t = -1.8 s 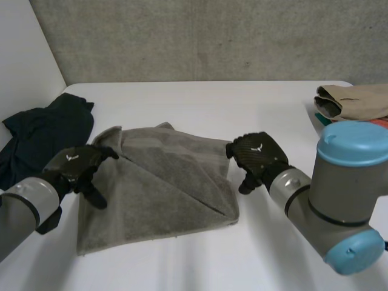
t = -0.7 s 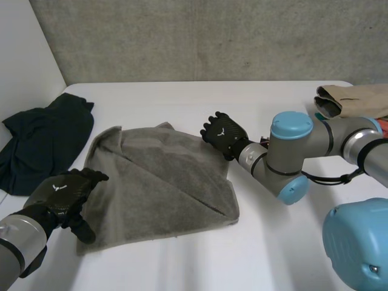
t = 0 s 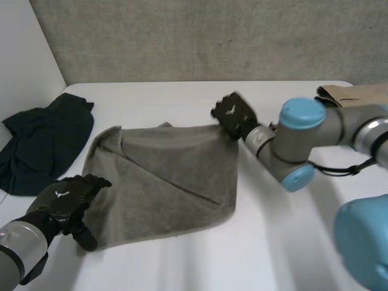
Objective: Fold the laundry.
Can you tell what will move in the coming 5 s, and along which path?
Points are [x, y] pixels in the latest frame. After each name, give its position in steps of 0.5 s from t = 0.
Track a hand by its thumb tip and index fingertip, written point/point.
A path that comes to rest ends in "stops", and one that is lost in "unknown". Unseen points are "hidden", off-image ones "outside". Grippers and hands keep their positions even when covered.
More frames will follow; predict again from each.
gray towel: [156, 182] [166, 180] [175, 177] [188, 163] [198, 125] [185, 68] [197, 138] [202, 177] [197, 168] [198, 169] [221, 171]
left robot hand: [92, 247]/[111, 184] [95, 248]/[114, 199] [94, 235]/[108, 204] [65, 185]/[69, 172] [25, 109]/[26, 98] [18, 25]/[21, 16] [54, 158]/[62, 147] [80, 214]/[90, 201] [90, 155]/[98, 139] [96, 175]/[113, 128] [93, 184]/[109, 132]
right robot hand: [228, 130]/[214, 115] [265, 147]/[252, 130] [286, 158]/[273, 141] [322, 149]/[309, 134] [367, 95]/[356, 86] [339, 5]/[333, 1] [338, 128]/[323, 115] [324, 182]/[308, 164] [293, 133]/[287, 116] [303, 163]/[291, 132] [352, 169]/[339, 146]

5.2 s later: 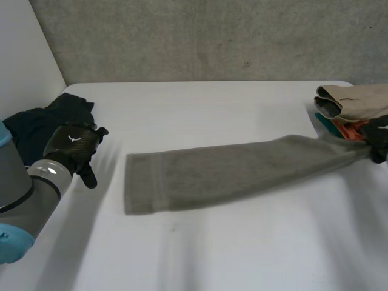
gray towel: [236, 172] [218, 177] [199, 183] [192, 182] [189, 183] [189, 183] [195, 183] [201, 187] [200, 195] [199, 195] [193, 195]
left robot hand: [92, 185]/[107, 132] [108, 195]/[126, 139] [124, 204]/[146, 146] [149, 199]/[165, 146] [143, 192]/[160, 136] [169, 194]/[188, 144] [126, 170]/[136, 115] [113, 174]/[122, 112] [138, 152]/[149, 84] [189, 204]/[208, 147] [151, 209]/[166, 157]
right robot hand: [377, 159]/[367, 141] [312, 179]/[293, 145] [246, 199]/[219, 148] [243, 211]/[217, 160] [245, 211]/[225, 173] [249, 208]/[231, 177] [265, 206]/[248, 180] [189, 203]/[172, 185] [210, 180]/[195, 111] [243, 196]/[233, 142] [221, 214]/[207, 162]

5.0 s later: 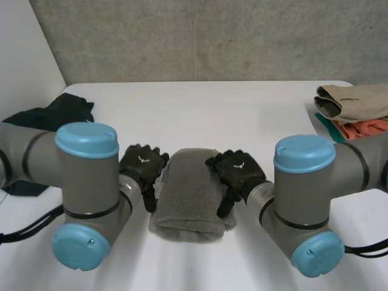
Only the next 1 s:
left robot hand: [151, 209]/[166, 157] [175, 182]/[215, 111] [177, 200]/[223, 128]
right robot hand: [221, 214]/[207, 162] [197, 233]/[181, 198] [192, 216]/[179, 176]

